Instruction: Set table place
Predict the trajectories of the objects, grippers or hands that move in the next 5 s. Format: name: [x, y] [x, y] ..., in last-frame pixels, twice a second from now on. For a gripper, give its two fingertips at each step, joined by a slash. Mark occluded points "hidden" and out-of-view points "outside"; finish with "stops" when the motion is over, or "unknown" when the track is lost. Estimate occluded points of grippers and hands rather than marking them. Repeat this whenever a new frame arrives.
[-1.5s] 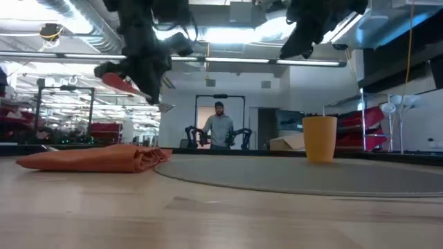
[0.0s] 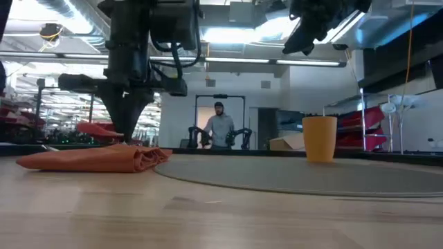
fork with orange handle: [111, 134] [111, 141] [112, 149] [116, 149] [120, 148] stops
left gripper: [125, 142]/[129, 142] [124, 147]/[129, 147] [123, 151]/[129, 151] [122, 152]/[129, 152] [120, 147]/[129, 148] [120, 130]/[131, 132] [132, 100]/[140, 100] [132, 83]/[135, 82] [119, 91]/[123, 91] [97, 125]/[101, 125] [110, 135]/[114, 135]
right gripper: [282, 53]/[285, 49] [282, 53]/[285, 49] [282, 53]/[285, 49] [282, 53]/[285, 49] [282, 53]/[285, 49] [282, 52]/[285, 49] [276, 50]/[278, 46] [262, 47]/[262, 40] [242, 39]/[239, 32] stops

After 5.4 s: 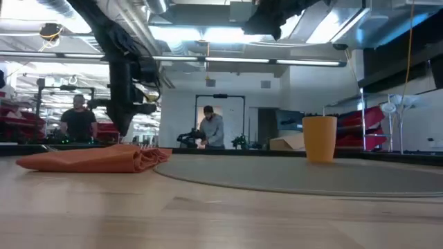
left gripper: [122, 136]/[125, 136] [128, 145]/[132, 145] [129, 151]/[133, 151] [138, 151]/[142, 151] [144, 151]/[148, 151] [152, 153]/[156, 153] [161, 147]/[165, 147] [140, 144]/[144, 144] [130, 147]/[134, 147] [131, 153]/[135, 153] [140, 154]/[144, 154]
right gripper: [244, 34]/[242, 28] [246, 25]/[246, 18] [246, 25]/[246, 18] [247, 25]/[247, 18] [247, 26]/[247, 19] [249, 27]/[248, 20] stops

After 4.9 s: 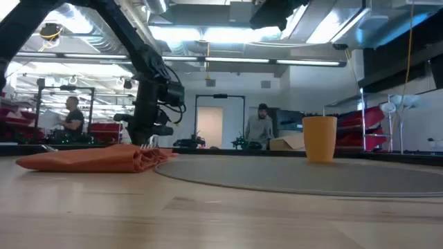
knife with orange handle: [147, 155] [174, 156] [191, 156] [201, 157] [207, 157] [208, 157] [214, 157] [220, 158] [222, 158] [221, 158] [227, 158]
left gripper: [136, 154]/[140, 154] [159, 154]/[163, 154] [176, 155]/[181, 154] [187, 155]/[191, 155] [187, 156]/[191, 155] [180, 156]/[184, 155] [186, 156]/[190, 156] [193, 157]/[196, 156] [194, 157]/[197, 156] [193, 157]/[196, 156] [196, 157]/[200, 156]
right gripper: [251, 28]/[250, 21] [251, 28]/[250, 21] [251, 28]/[250, 21] [251, 28]/[250, 21] [252, 32]/[251, 25] [255, 41]/[254, 33] [250, 76]/[250, 70] [244, 111]/[246, 107] [241, 123]/[244, 121] [236, 127]/[240, 128] [247, 145]/[253, 145]

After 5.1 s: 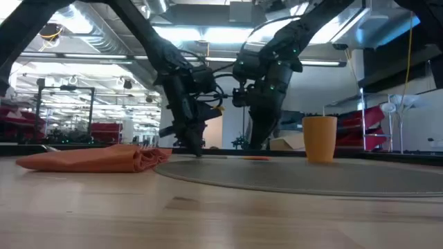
left gripper: [197, 157]/[201, 156] [198, 157]/[202, 156] [200, 157]/[203, 156] [200, 154]/[204, 154] [201, 150]/[205, 149] stops
right gripper: [251, 149]/[256, 149] [248, 152]/[254, 150] [250, 159]/[256, 157] [250, 160]/[256, 158] [250, 160]/[255, 158] [250, 160]/[254, 158] [249, 160]/[253, 158] [247, 158]/[252, 157] [248, 139]/[253, 138] [246, 139]/[250, 138] [251, 155]/[256, 154]

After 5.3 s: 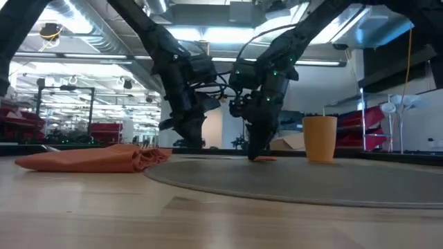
knife with orange handle: [230, 158] [228, 158] [225, 158] [221, 158] [219, 158] [218, 158] [218, 157] [219, 156] [219, 147] [216, 129] [212, 110]
left gripper: [198, 150]/[201, 149] [200, 150]/[204, 149] [200, 150]/[204, 149] [200, 150]/[204, 149] [200, 150]/[204, 149] [200, 150]/[204, 149] [200, 137]/[204, 135] [200, 115]/[204, 113] [200, 97]/[203, 95] [199, 87]/[203, 84] [199, 76]/[202, 74]
right gripper: [250, 160]/[255, 158] [248, 159]/[253, 158] [244, 159]/[248, 157] [239, 159]/[243, 157] [236, 158]/[241, 157] [234, 160]/[240, 157] [235, 160]/[240, 157] [237, 159]/[241, 157] [236, 151]/[240, 149] [232, 133]/[235, 131] [227, 115]/[231, 113]

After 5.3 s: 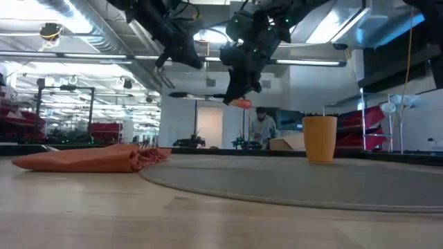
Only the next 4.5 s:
knife with orange handle: [210, 99] [210, 98] [210, 98] [212, 98] [214, 100] [215, 101] [213, 87] [219, 64] [230, 49] [241, 26]
left gripper: [199, 69]/[202, 67] [204, 75]/[207, 73] [209, 82]/[213, 80] [201, 89]/[204, 87] [200, 88]/[203, 86] [194, 88]/[198, 86] [184, 87]/[187, 85] [180, 85]/[183, 83] stops
right gripper: [224, 104]/[228, 102] [224, 103]/[227, 101] [223, 102]/[226, 100] [224, 102]/[228, 100] [227, 104]/[230, 102] [227, 104]/[231, 102] [227, 91]/[230, 89] [234, 68]/[237, 66] [242, 55]/[246, 52] [253, 36]/[257, 33]

